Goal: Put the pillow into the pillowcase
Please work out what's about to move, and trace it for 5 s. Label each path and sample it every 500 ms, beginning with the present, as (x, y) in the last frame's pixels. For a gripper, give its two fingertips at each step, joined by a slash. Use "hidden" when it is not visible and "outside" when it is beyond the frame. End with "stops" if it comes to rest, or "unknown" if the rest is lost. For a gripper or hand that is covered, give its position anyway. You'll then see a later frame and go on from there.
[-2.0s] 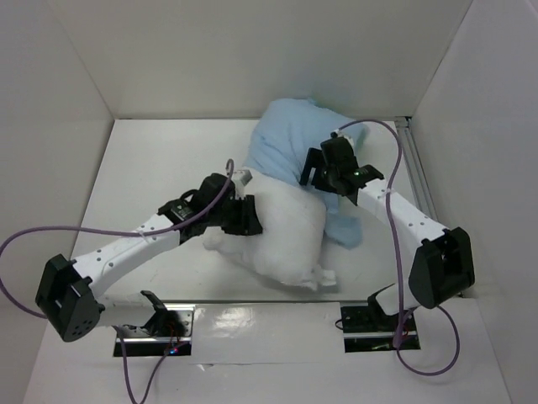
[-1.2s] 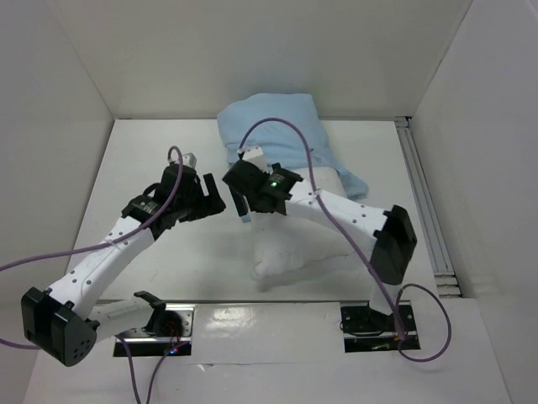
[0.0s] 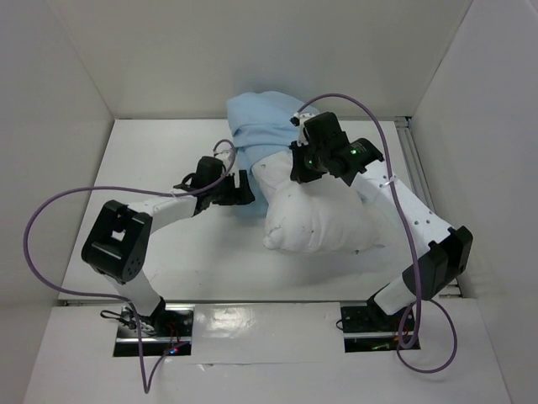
white pillow: (299, 185) (299, 185) (288, 167) (284, 157) (259, 187) (249, 203) (244, 206) (232, 202) (217, 194) (206, 186) (211, 183)
light blue pillowcase: (272, 145) (272, 145) (268, 166) (263, 162) (240, 176) (232, 178) (228, 175) (220, 171) (211, 163) (202, 157) (209, 158)
robot's left gripper: (234, 198)/(254, 198) (259, 196)/(259, 196) (261, 176)/(261, 176) (251, 199)/(251, 199) (241, 210)/(241, 210) (232, 189)/(239, 197) (239, 195)/(254, 199) (230, 210)/(257, 221) (230, 217)/(256, 226) (229, 205)/(229, 205) (230, 201)/(230, 201)
robot's right gripper: (292, 177)/(292, 177) (294, 175)/(294, 175) (278, 132)/(278, 132) (279, 132)/(279, 132) (256, 168)/(257, 168) (272, 172)/(296, 168) (312, 234)/(316, 235) (266, 216)/(288, 217) (289, 208)/(312, 212) (266, 214)/(287, 215) (257, 204)/(258, 204)

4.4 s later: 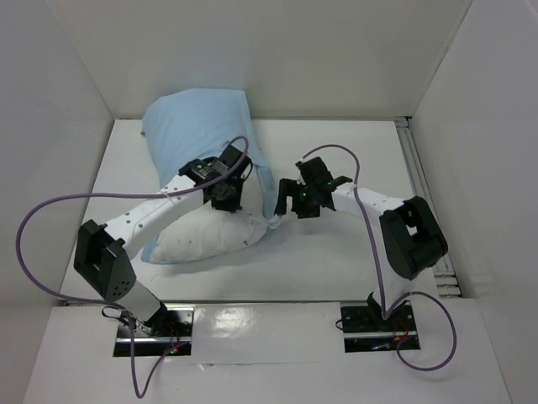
white pillow: (207, 187) (209, 184) (220, 180) (232, 176) (244, 177) (253, 178) (258, 174) (266, 168) (268, 166) (273, 155) (269, 165)
light blue pillowcase: (203, 157) (205, 158) (222, 161) (238, 164) (247, 162) (252, 160) (255, 162) (260, 165) (262, 165) (261, 160) (253, 164)
robot's left gripper: (233, 209)/(233, 209) (229, 203)/(229, 203) (233, 182)/(233, 182) (236, 165)/(236, 165) (271, 182)/(291, 182) (183, 182)/(203, 175) (184, 235)/(203, 226) (211, 241)/(228, 235) (222, 230)/(240, 225) (239, 215)/(239, 215) (251, 190)/(251, 190)
robot's right gripper: (275, 214)/(297, 216) (254, 208)/(266, 209) (262, 188)/(262, 188) (273, 214)/(273, 214) (298, 218)/(324, 218) (247, 201)/(278, 194) (253, 197)/(253, 197) (271, 181)/(271, 181) (273, 177)/(273, 177) (280, 171)/(280, 171) (280, 144)/(280, 144)

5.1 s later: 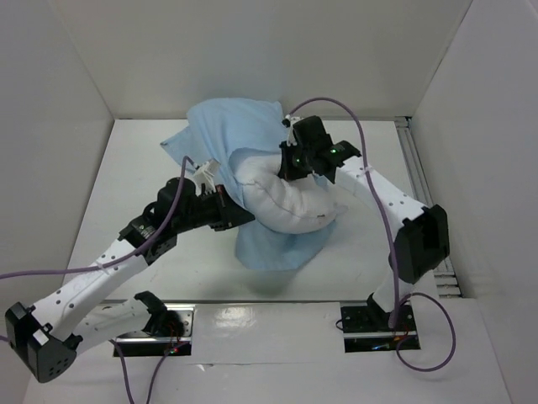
white pillow: (267, 170) (255, 184) (246, 200) (243, 206) (238, 200) (258, 162) (234, 188) (229, 192) (229, 192) (237, 182) (242, 185)
light blue pillowcase: (250, 167) (227, 182) (219, 202) (219, 204) (220, 201) (231, 174) (204, 184) (196, 179) (195, 178) (210, 180) (217, 182)
robot's left gripper: (254, 216)/(254, 216) (277, 158)/(277, 158) (248, 199)/(262, 203) (169, 173)/(195, 163) (180, 191)/(180, 191) (229, 134)/(229, 134) (230, 172)/(241, 171) (243, 184)/(262, 190) (228, 182)/(239, 185) (270, 152)/(270, 152) (294, 151)/(294, 151)
robot's right gripper: (281, 174)/(281, 174) (284, 92)/(284, 92) (282, 205)/(296, 201) (296, 198)/(323, 199) (291, 226)/(291, 226) (294, 161)/(294, 161) (293, 208)/(293, 208) (289, 207)/(289, 207) (289, 207)/(289, 207) (281, 183)/(281, 183) (279, 197)/(279, 197)

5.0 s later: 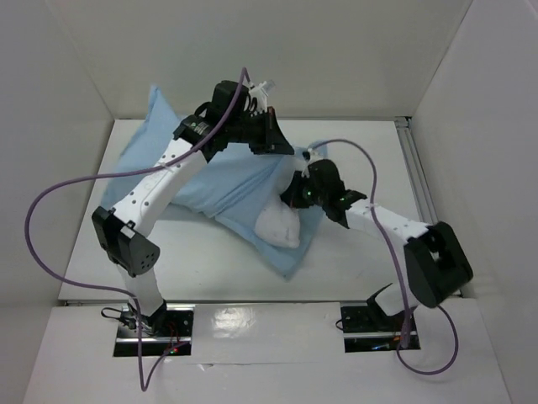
white pillow: (242, 185) (244, 177) (248, 178) (249, 180) (249, 180) (244, 166) (235, 137) (235, 133) (238, 136) stops
light blue pillowcase: (217, 182) (231, 174) (228, 169) (222, 168) (222, 168) (222, 162) (223, 154) (224, 153) (221, 155) (217, 152) (215, 150)
robot's left gripper: (294, 151)/(294, 151) (299, 128)/(299, 128) (290, 164)/(308, 164) (275, 186)/(295, 194) (273, 203)/(293, 220) (270, 183)/(270, 183) (240, 129)/(240, 129) (244, 130)/(244, 130) (247, 137)/(247, 137) (250, 134)/(250, 134) (250, 133)/(250, 133)
robot's right gripper: (280, 197)/(280, 197) (273, 167)/(273, 167) (278, 198)/(293, 199) (320, 195)/(340, 202) (325, 202)/(344, 213) (320, 209)/(338, 219) (289, 162)/(289, 162) (268, 153)/(268, 153) (270, 169)/(270, 169) (264, 156)/(274, 162) (263, 153)/(264, 154)

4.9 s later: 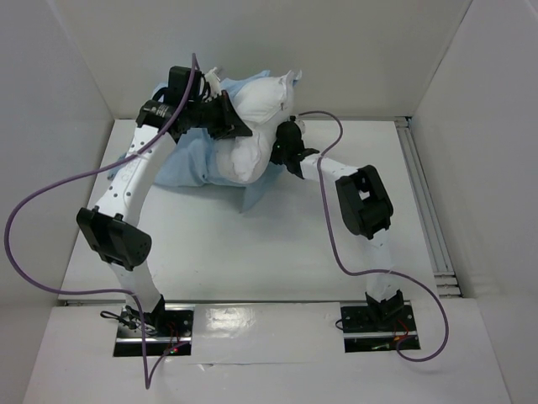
white pillow: (240, 135) (240, 143) (239, 151) (239, 152) (255, 156) (260, 153) (262, 155) (259, 162) (255, 169) (254, 178) (252, 177)
light blue pillowcase: (214, 150) (221, 153) (228, 156) (230, 157) (232, 157) (234, 153) (237, 153) (232, 159) (230, 164) (230, 167) (230, 168)
robot's left gripper: (251, 133)/(251, 133) (245, 143)/(245, 143) (252, 165)/(252, 165) (251, 166)/(251, 166) (273, 180)/(273, 180) (265, 162)/(285, 168) (293, 128)/(313, 132) (308, 137)/(322, 140) (300, 170)/(300, 170) (293, 192)/(293, 192) (298, 184)/(298, 184)
robot's right gripper: (259, 150)/(263, 153) (282, 162)/(282, 162) (307, 179)/(307, 179) (324, 187)/(324, 187) (327, 147)/(327, 147) (328, 135)/(328, 135) (323, 138)/(323, 138) (320, 151)/(320, 151) (336, 177)/(336, 177) (332, 168)/(332, 168) (320, 152)/(320, 152)

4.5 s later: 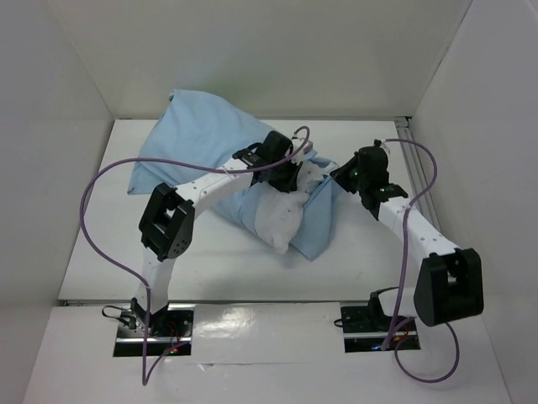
white pillow: (254, 178) (252, 177) (251, 175) (250, 182) (254, 182) (256, 176) (257, 172) (257, 172) (258, 169) stops
robot's left gripper: (293, 192)/(293, 192) (297, 184)/(297, 184) (299, 187)/(299, 187) (302, 189)/(302, 189) (286, 188)/(297, 191) (289, 198)/(292, 198) (297, 188)/(298, 188) (298, 190)/(298, 190) (297, 190)/(298, 190) (296, 174)/(297, 174) (294, 174)/(298, 173)
robot's right gripper: (334, 172)/(334, 172) (321, 151)/(321, 151) (321, 175)/(321, 175) (316, 201)/(316, 201) (316, 197)/(316, 197) (319, 197)/(319, 197) (337, 190)/(347, 192) (313, 175)/(328, 176) (324, 174)/(324, 174) (295, 168)/(295, 168) (311, 168)/(331, 170)

